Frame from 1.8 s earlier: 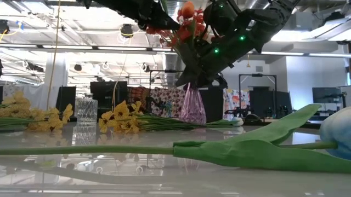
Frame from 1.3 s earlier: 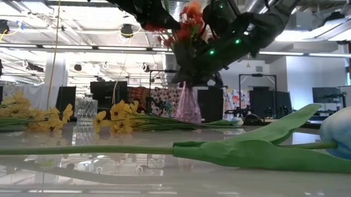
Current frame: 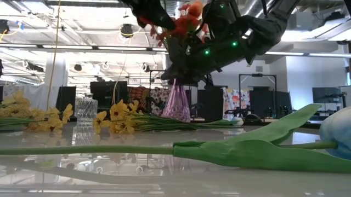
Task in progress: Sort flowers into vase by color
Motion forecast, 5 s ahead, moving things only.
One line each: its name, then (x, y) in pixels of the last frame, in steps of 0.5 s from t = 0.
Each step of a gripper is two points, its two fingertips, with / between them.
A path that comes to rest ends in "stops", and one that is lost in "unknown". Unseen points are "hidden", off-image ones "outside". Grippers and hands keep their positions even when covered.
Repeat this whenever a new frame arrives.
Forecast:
long-stemmed flower with green leaves: (171, 30) (167, 30) (174, 25) (171, 19) (168, 14) (152, 14) (116, 30) (135, 30) (144, 30) (146, 33) (147, 35)
robot's left gripper: (174, 28)/(174, 28) (169, 28)/(169, 28) (183, 9)/(183, 9) (179, 1)/(179, 1) outside outside (117, 7)/(117, 7) (130, 9)/(130, 9) (144, 25)/(144, 25) (147, 25)/(147, 25) (152, 28)/(152, 28)
robot's right gripper: (163, 76)/(169, 81) (165, 77)/(171, 81) (165, 75)/(172, 80) (165, 75)/(171, 79) (165, 75)/(172, 80) (165, 75)/(171, 80) (160, 74)/(167, 80) (168, 75)/(178, 82) (180, 80)/(188, 89) (177, 85)/(188, 92) (175, 82)/(186, 89)

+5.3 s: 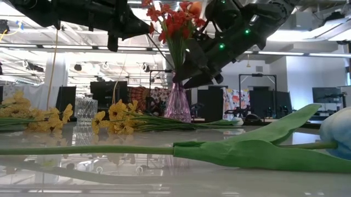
pink glass vase: (177, 100) (177, 100) (176, 100) (176, 100) (175, 100) (175, 100) (176, 100) (180, 100) (184, 101) stops
red flower bunch: (177, 37) (176, 37) (176, 37) (181, 38) (186, 39) (185, 39) (179, 37) (180, 36) (185, 36) stops
long-stemmed flower with green leaves: (147, 34) (149, 34) (153, 35) (163, 36) (170, 36) (170, 37) (169, 36) (175, 36) (179, 36) stops
robot's left gripper: (152, 29)/(152, 29) (152, 31)/(152, 31) (157, 29)/(157, 29) (170, 39)/(170, 39) (180, 56)/(180, 56) (178, 63)/(178, 63) (164, 37)/(166, 30) (134, 19)/(135, 11) (108, 48)/(111, 44) (87, 64)/(88, 57) (86, 76)/(87, 67)
robot's right gripper: (174, 80)/(185, 87) (168, 90)/(179, 95) (170, 89)/(176, 92) (170, 90)/(176, 93) (170, 90)/(176, 93) (169, 89)/(175, 92) (168, 90)/(176, 93) (175, 86)/(181, 88) (200, 74)/(204, 78) (229, 73)/(227, 80) (214, 132)/(215, 129)

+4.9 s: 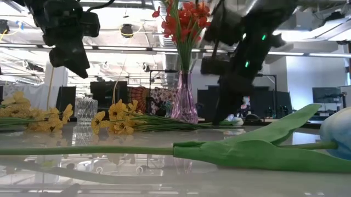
yellow flower bunch: (148, 119) (145, 81) hidden hidden hidden hidden hidden hidden hidden (109, 47) (108, 57)
robot's left gripper: (86, 76)/(88, 68) (79, 70)/(78, 60) (93, 64)/(90, 56) outside outside outside outside (109, 17)/(109, 17) (101, 55)/(101, 55) (100, 60)/(100, 60) (100, 73)/(100, 73)
robot's right gripper: (214, 124)/(214, 122) (230, 131)/(230, 131) outside outside outside outside outside outside outside outside outside

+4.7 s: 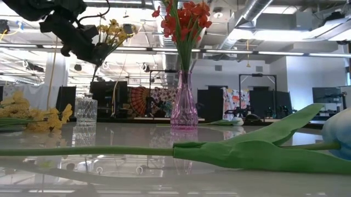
yellow flower bunch: (109, 47) (107, 65) (105, 76) stops
yellow flower bunch: (32, 115) (32, 115) (32, 115) (32, 115) (32, 115) (32, 115) (42, 98) (59, 71) (71, 53) (80, 40) (89, 27)
robot's left gripper: (101, 64)/(101, 64) (98, 76)/(99, 77) (91, 81)/(97, 83) (79, 83)/(84, 81) (50, 69)/(50, 55) outside outside outside (93, 5)/(94, 5) (80, 33)/(80, 33) (91, 46)/(91, 46)

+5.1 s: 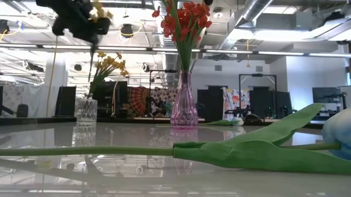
yellow flower bunch: (104, 78) (104, 78) (104, 78) (95, 80) (92, 79) (91, 79) (91, 79) (91, 79) (91, 79) hidden hidden
yellow flower bunch: (95, 34) (72, 39) (73, 47) (80, 57) (80, 66) (76, 70) (79, 69) (79, 69) (79, 68) hidden hidden
blue tulip: (219, 145) (219, 145) (219, 145) (219, 145) (219, 145) (219, 145) (219, 145) (219, 145) (219, 145) (219, 145) (233, 154)
robot's left gripper: (96, 42)/(96, 42) (79, 47)/(79, 47) (79, 53)/(79, 53) (85, 62)/(85, 62) (83, 73)/(87, 73) (83, 83)/(89, 84) (91, 87)/(95, 85) (89, 68)/(77, 55) (74, 79)/(42, 66) (109, 147)/(69, 157) outside
robot's right gripper: outside outside outside outside outside outside outside outside (276, 2)/(260, 27) outside/(323, 40) outside

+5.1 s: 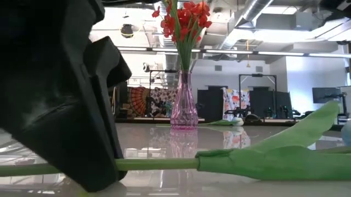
blue tulip: (236, 156) hidden hidden hidden hidden (123, 49) (124, 39) (117, 60) (110, 56) (113, 51) (114, 54)
robot's left gripper: outside outside outside outside (140, 20)/(140, 20) (124, 52)/(124, 52) (127, 36)/(127, 36) (121, 65)/(121, 65) (108, 60)/(108, 60) (113, 55)/(113, 55) (115, 59)/(115, 59)
robot's right gripper: outside outside/(328, 30) (324, 46)/(310, 53) (264, 35)/(262, 44) (230, 59)/(232, 66) (228, 59)/(229, 65) (222, 63)/(222, 69) (217, 57)/(218, 63) (214, 53)/(215, 59) (213, 48)/(212, 54) (213, 48)/(213, 54)

